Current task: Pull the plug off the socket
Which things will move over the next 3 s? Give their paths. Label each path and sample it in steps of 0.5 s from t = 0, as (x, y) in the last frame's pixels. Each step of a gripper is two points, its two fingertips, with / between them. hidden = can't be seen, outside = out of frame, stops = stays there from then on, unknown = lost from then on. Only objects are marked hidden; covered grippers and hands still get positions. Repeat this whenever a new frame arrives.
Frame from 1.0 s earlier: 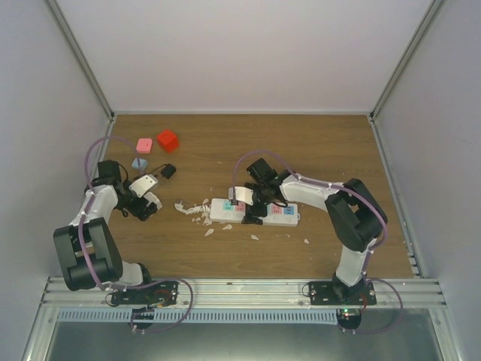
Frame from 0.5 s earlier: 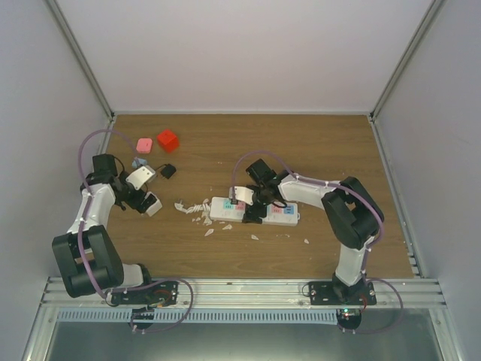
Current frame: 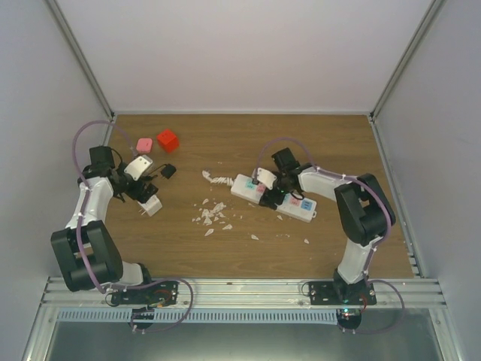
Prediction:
white power strip: (273, 198) (310, 191) (323, 195) (331, 197) stops
robot's left gripper: (137, 175)/(157, 190) (138, 171)/(158, 185) (144, 162)/(164, 175) (165, 155)/(183, 170) (157, 132)/(179, 144) (149, 150)/(173, 160) unknown
robot's right gripper: (261, 204)/(269, 186) (296, 191)/(311, 179) (318, 189)/(337, 182) (316, 175)/(338, 166) (317, 144)/(341, 130) (314, 166)/(337, 151) unknown

